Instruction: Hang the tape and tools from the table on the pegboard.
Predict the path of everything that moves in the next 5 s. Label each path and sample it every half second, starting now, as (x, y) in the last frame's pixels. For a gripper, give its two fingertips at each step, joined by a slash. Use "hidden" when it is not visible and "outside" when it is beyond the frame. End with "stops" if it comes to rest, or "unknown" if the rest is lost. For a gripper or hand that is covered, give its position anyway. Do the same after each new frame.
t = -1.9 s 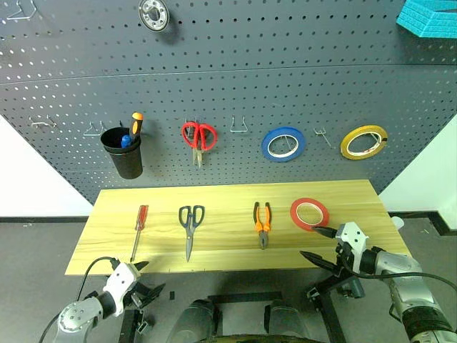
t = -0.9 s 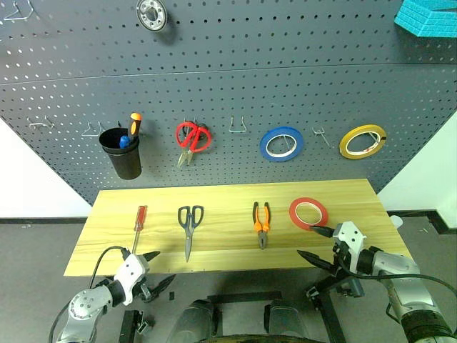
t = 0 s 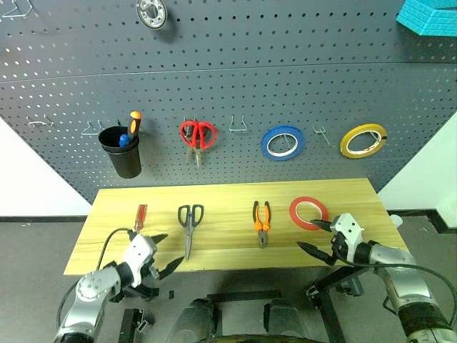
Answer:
red tape roll: (308, 214) (305, 212) (301, 208) (303, 202) (311, 192) (320, 181) (320, 158) (312, 139) (306, 137) (296, 135) (290, 133)
orange and black pliers: (262, 224) (260, 223) (256, 220) (256, 219) (257, 218) (259, 218) (258, 218) (256, 218) (253, 217) (248, 216) (242, 216)
blue-handled scissors: (190, 227) (188, 227) (184, 227) (183, 226) (185, 225) (186, 225) (186, 225) (184, 226) (181, 226) (176, 227) (171, 228)
red-handled screwdriver: (139, 229) (136, 229) (131, 230) (130, 229) (132, 228) (134, 226) (133, 227) (130, 229) (127, 231) (121, 234) (116, 237)
left gripper: (168, 235)/(184, 257) (207, 207)/(221, 229) (218, 215)/(231, 238) (224, 213)/(237, 238) (227, 199)/(243, 225) (231, 186)/(248, 212) (236, 175)/(254, 202) (230, 177)/(249, 202) (209, 186)/(227, 210) (184, 202)/(200, 223) (174, 209)/(189, 231)
right gripper: (310, 221)/(296, 242) (303, 209)/(288, 227) (296, 209)/(286, 227) (296, 206)/(289, 223) (303, 199)/(298, 213) (311, 193)/(307, 203) (313, 171)/(309, 184) (309, 154)/(303, 175) (280, 174)/(277, 197) (250, 190)/(250, 214) (231, 199)/(232, 218)

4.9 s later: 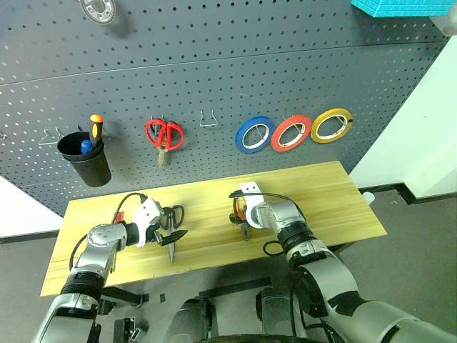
red tape roll: (291, 133) (287, 133) (289, 133) (293, 133) (298, 131) (303, 126) (306, 124) (306, 124) (310, 125) stops
orange and black pliers: (243, 216) (241, 215) (238, 204) (209, 130) (196, 82) (202, 74) (204, 70) (213, 87) (219, 97) (221, 99) (222, 100)
blue-handled scissors: (171, 228) (169, 229) (170, 229) (172, 227) (174, 224) (174, 220) (174, 219) (174, 219) (177, 217) stops
red-handled screwdriver: (116, 237) (114, 238) (114, 238) (117, 236) (119, 232) (119, 228) (119, 226) (119, 225) (122, 223) stops
left gripper: (173, 209)/(189, 231) (178, 209)/(191, 232) (169, 201)/(184, 222) (151, 177)/(175, 194) (143, 169)/(173, 184) (150, 180)/(179, 196) (153, 181)/(182, 197) (154, 180)/(183, 197) (151, 195)/(180, 201) (158, 211)/(186, 212) (166, 219)/(191, 219)
right gripper: (230, 196)/(231, 217) (234, 214)/(235, 221) (236, 205)/(238, 212) (219, 130)/(210, 146) (211, 82)/(195, 101) (214, 79)/(196, 94) (217, 75)/(197, 91) (224, 72)/(196, 94) (244, 115)/(211, 144) (256, 184)/(241, 219) (260, 218)/(258, 254)

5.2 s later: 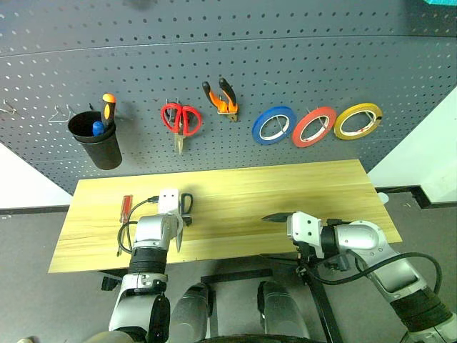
red tape roll: (313, 128) (313, 128) (313, 129) (308, 131) (308, 131) (305, 134) stops
orange and black pliers: (223, 100) (223, 101) (224, 102) (220, 105) (220, 106) (218, 109) stops
blue-handled scissors: (179, 217) (175, 212) (169, 184) (163, 131) (157, 138) (179, 139) (180, 138) (172, 138) (170, 137) (172, 137) (165, 137)
left gripper: (167, 220)/(191, 220) (172, 218)/(179, 218) (168, 194)/(173, 195) (166, 145)/(173, 149) (161, 152)/(167, 155) (150, 176)/(164, 177) (123, 204)/(143, 205) (114, 216)/(134, 217) (114, 218)/(128, 219) (112, 219)/(124, 220) (115, 216)/(134, 217)
right gripper: (261, 219)/(259, 255) (263, 211)/(259, 247) (262, 157)/(248, 192) (260, 144)/(244, 180) (261, 149)/(246, 184) (259, 154)/(245, 191) (255, 184)/(248, 221) (255, 199)/(250, 236) stops

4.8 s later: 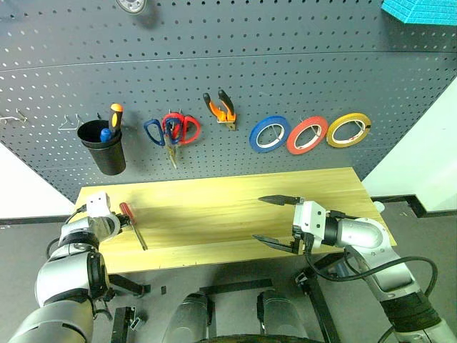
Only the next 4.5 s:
red tape roll: (306, 135) (306, 135) (307, 132) (305, 129) (307, 128) (313, 130) (308, 133) (304, 134) (298, 136) (296, 136)
orange and black pliers: (222, 110) (221, 110) (220, 107) (216, 103) (218, 102) (224, 103) (220, 106) (218, 109) (214, 113) (212, 115)
blue-handled scissors: (166, 137) (165, 137) (163, 135) (166, 133) (174, 132) (177, 131) (170, 135) (171, 137) stops
red-handled screwdriver: (132, 222) (133, 222) (132, 221) (131, 218) (115, 204) (81, 160) (41, 73) (58, 70) (86, 114) (98, 129)
left gripper: (111, 217)/(129, 218) (122, 215)/(141, 215) (125, 213)/(143, 212) (127, 213)/(137, 212) (115, 202)/(120, 202) (82, 157)/(88, 159) (37, 62)/(45, 64) (44, 50)/(58, 53) (71, 79)/(94, 87) (86, 94)/(113, 108)
right gripper: (258, 199)/(252, 235) (258, 200)/(252, 237) (262, 206)/(255, 243) (266, 207)/(259, 244) (264, 171)/(255, 210) (260, 133)/(251, 174) (254, 131)/(247, 171) (254, 135)/(246, 173) (257, 145)/(248, 181) (258, 155)/(250, 190)

